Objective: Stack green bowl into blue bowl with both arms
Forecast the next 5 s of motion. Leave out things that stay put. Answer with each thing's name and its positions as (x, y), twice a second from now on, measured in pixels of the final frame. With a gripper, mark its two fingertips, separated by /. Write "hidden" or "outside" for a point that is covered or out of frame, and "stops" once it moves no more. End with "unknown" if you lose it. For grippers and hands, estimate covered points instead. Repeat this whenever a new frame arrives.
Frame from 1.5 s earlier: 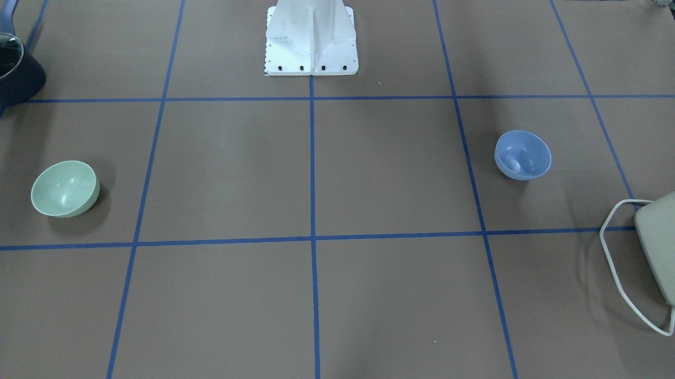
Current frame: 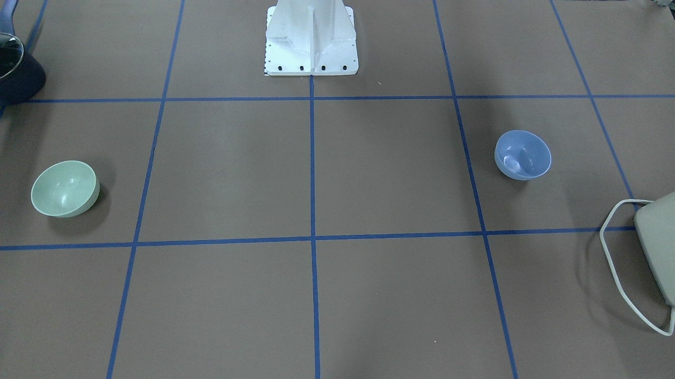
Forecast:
blue bowl: (523, 155) (523, 155) (523, 155) (523, 155) (520, 154) (517, 154) (499, 156) (448, 164) (393, 163) (337, 161) (310, 159)
robot's left gripper: outside outside outside/(635, 155) (610, 169)/(574, 160) (572, 167)/(538, 158) (551, 165)/(540, 162) (537, 163)/(535, 162) (480, 172)/(479, 171) (377, 168)/(376, 168) (343, 166)/(342, 166) (338, 163)/(337, 163)
robot's right gripper: outside outside outside outside stops

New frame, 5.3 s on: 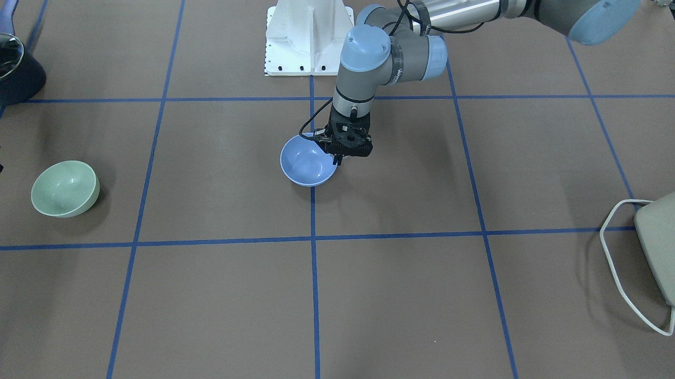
green bowl: (65, 188) (65, 188) (65, 188) (65, 188) (65, 188) (65, 188) (82, 189) (109, 190) (137, 191) (209, 175) (288, 155)
robot's left gripper: (337, 164)/(336, 164) (341, 163)/(329, 161) (398, 155)/(360, 147) (550, 171)/(506, 156) outside outside outside outside outside outside outside
robot's right gripper: (1, 173)/outside (1, 173)/outside (2, 171)/outside (21, 171)/outside (38, 183)/(0, 189) (43, 195)/(21, 199) (46, 197)/(35, 199) (48, 197)/(46, 197) (88, 208)/(86, 208) (184, 178)/(182, 178) (272, 150)/(270, 150)

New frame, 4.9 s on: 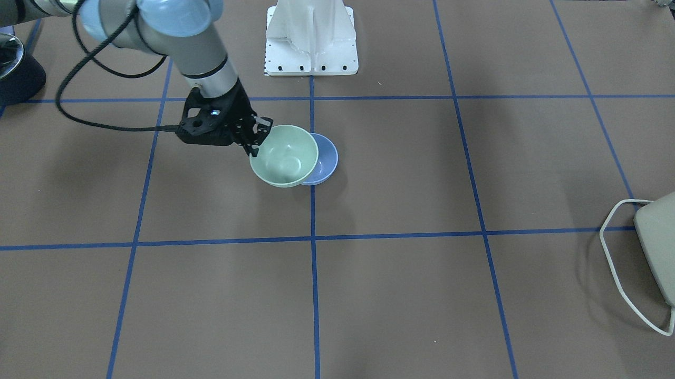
green bowl: (284, 156) (299, 153) (310, 153) stops
robot's right gripper: (257, 156)/(255, 156) (286, 148)/(284, 147) (285, 150)/(283, 150) (288, 158)/(286, 157) (285, 157)/(284, 157) (285, 157)/(283, 156) (291, 160)/(275, 158) (259, 188)/(218, 184) (132, 223)/(84, 222) outside outside

